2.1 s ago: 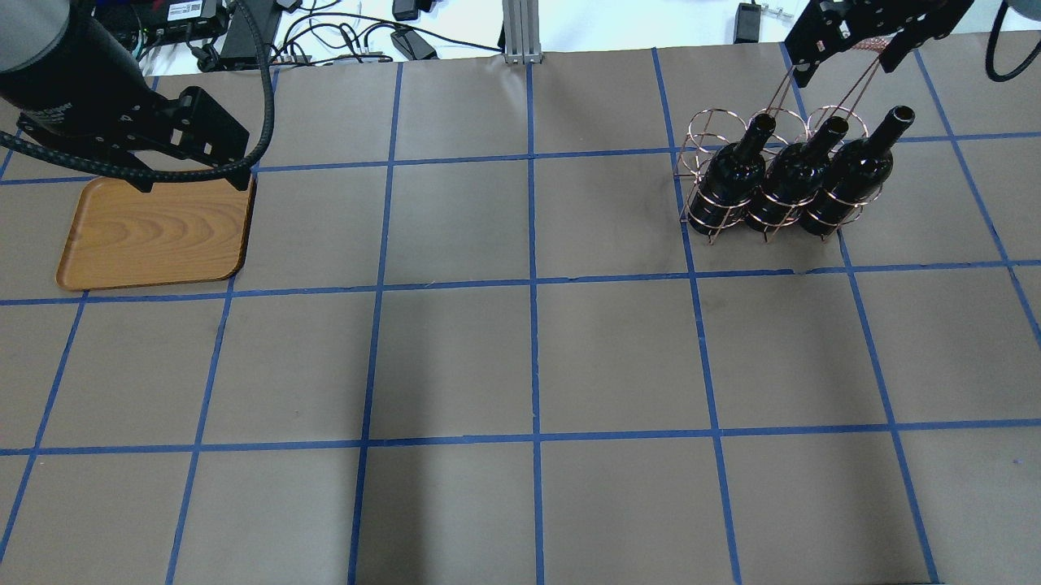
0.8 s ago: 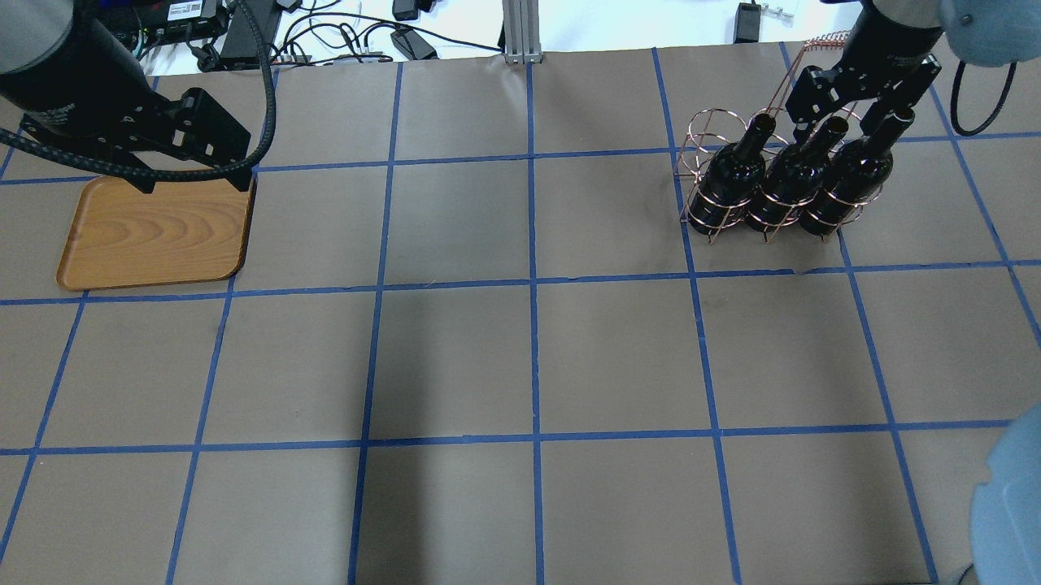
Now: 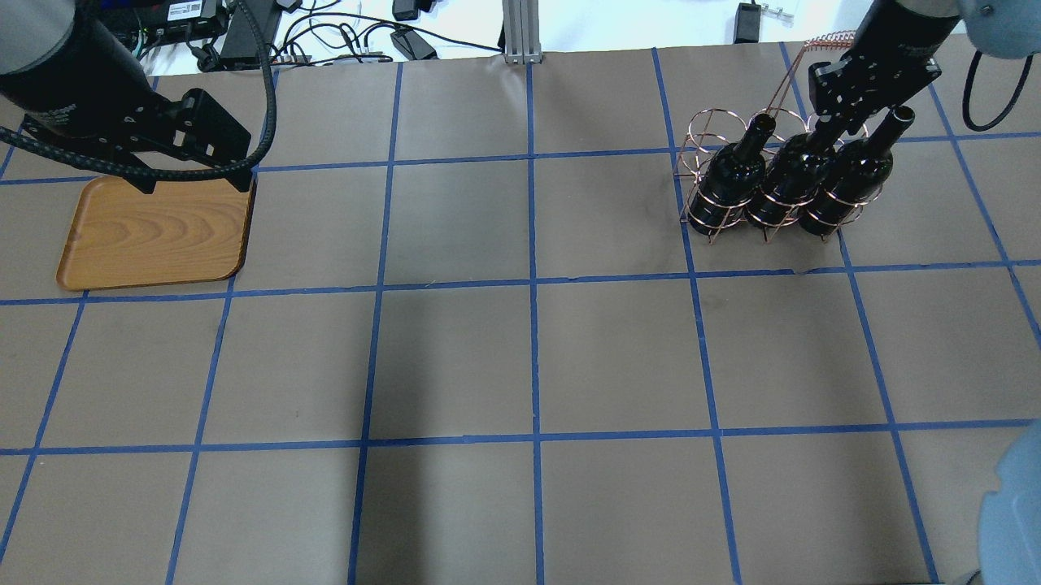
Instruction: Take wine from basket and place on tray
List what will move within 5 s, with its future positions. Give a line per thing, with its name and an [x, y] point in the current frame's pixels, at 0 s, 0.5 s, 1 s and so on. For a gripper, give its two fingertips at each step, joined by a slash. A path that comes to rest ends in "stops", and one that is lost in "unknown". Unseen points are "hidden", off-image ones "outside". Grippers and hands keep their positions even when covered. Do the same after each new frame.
dark wine bottle: [799, 169] [826, 134] [779, 192] [610, 241] [482, 290] [420, 310] stops
robot's left gripper: [156, 185]/[244, 183] [157, 185]/[245, 183] [156, 185]/[244, 183] [156, 186]/[244, 184] [155, 186]/[244, 185] [153, 187]/[242, 185] [151, 187]/[240, 185] [157, 191]/[245, 189] [226, 227]/[310, 225] [296, 251]/[375, 255] [327, 268]/[401, 274]
robot's right gripper: [825, 128]/[850, 126] [870, 73]/[900, 71] [809, 131]/[842, 130] [601, 195]/[631, 197] [444, 267]/[472, 267] [382, 292]/[409, 291] [370, 276]/[429, 273] [467, 185]/[547, 185] [625, 112]/[710, 118] [706, 99]/[796, 100] [703, 94]/[797, 92]

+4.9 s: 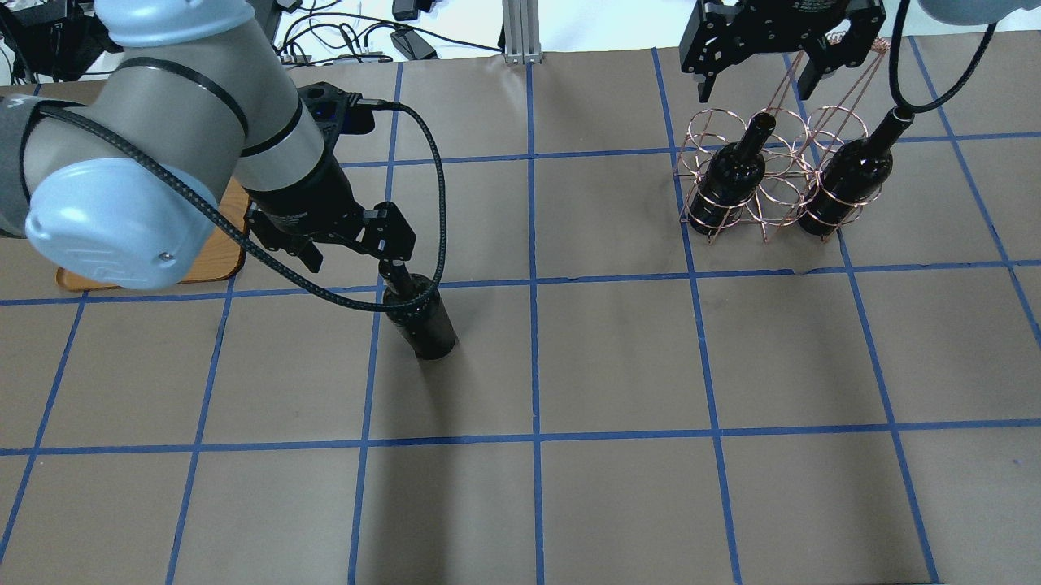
dark wine bottle: [420, 310] [420, 310] [420, 310] [420, 310] [421, 310] [423, 312] [418, 294] [355, 264] [244, 225] [212, 216] [191, 213]
robot's left gripper: [320, 265]/[395, 270] [343, 276]/[416, 280] [348, 278]/[421, 279] [352, 278]/[422, 275] [375, 278]/[427, 271] [396, 290]/[421, 287] [393, 275]/[418, 274] [340, 236]/[366, 235] [197, 184]/[221, 181] [122, 157]/[145, 154] [114, 158]/[135, 156]

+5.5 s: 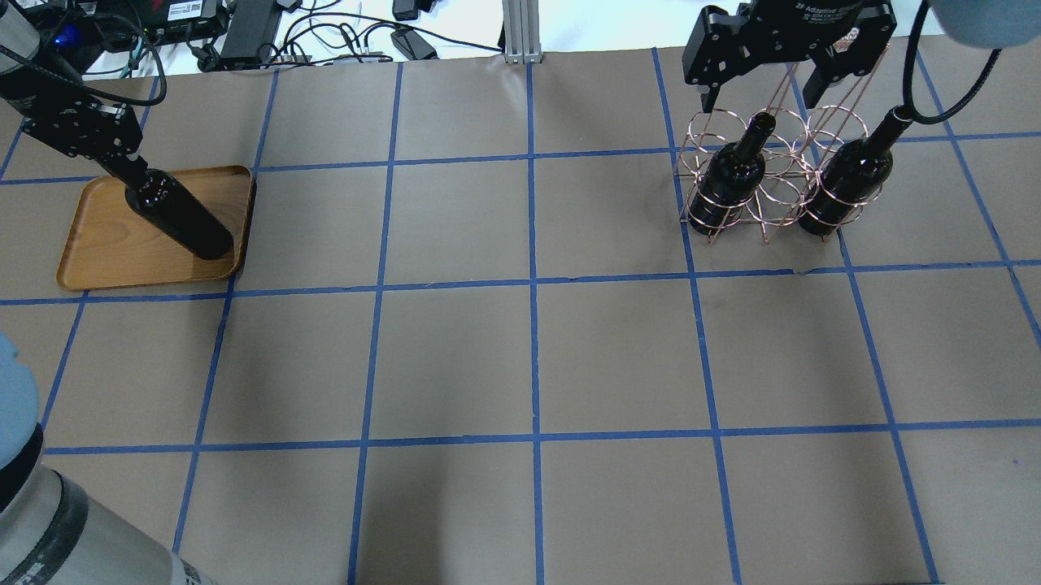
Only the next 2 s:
robot's left gripper: [117, 170]/[138, 169] [74, 161]/[134, 156] [104, 126]/[175, 125] [243, 164]/[321, 167] [258, 163]/[340, 172]

